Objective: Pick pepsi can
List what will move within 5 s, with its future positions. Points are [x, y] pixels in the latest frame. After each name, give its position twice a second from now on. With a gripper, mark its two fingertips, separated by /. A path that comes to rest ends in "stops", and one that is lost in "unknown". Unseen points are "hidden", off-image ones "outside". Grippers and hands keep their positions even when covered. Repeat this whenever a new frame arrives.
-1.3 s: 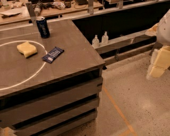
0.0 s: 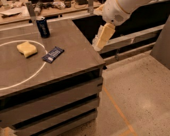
robot gripper with yellow fingers: [97, 49]/[95, 46] [79, 44]/[78, 41] [71, 39]/[70, 37] [70, 38]/[69, 36] [67, 34]/[66, 32] [59, 29]/[59, 26] [50, 25]/[51, 21] [45, 27]/[48, 21] [40, 31]/[44, 23] [39, 33]/[42, 24] [39, 33]/[41, 24]

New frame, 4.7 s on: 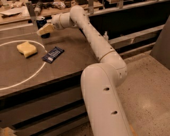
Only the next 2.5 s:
robot gripper with yellow fingers: [39, 33]/[41, 24] [39, 33]/[40, 24] [37, 32]/[39, 23] [38, 30]/[39, 22] [39, 27]/[39, 21] [40, 25]/[39, 21]

